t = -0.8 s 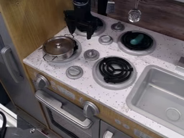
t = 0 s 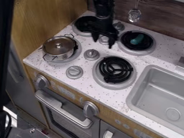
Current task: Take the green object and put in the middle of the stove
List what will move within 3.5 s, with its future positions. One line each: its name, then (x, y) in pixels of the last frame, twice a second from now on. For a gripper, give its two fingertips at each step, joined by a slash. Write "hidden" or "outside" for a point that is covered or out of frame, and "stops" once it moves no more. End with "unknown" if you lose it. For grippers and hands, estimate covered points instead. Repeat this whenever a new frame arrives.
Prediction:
green toy cucumber: (137, 39) (137, 39) (137, 39) (123, 38) (110, 36) (96, 35) (94, 38) (95, 41)
black robot gripper: (95, 41)/(110, 48) (112, 40)/(126, 46) (129, 38)/(142, 44) (117, 37)/(127, 42) (105, 35)/(113, 40) (94, 33)/(98, 38) (90, 34)/(97, 38) (89, 36)/(99, 39)

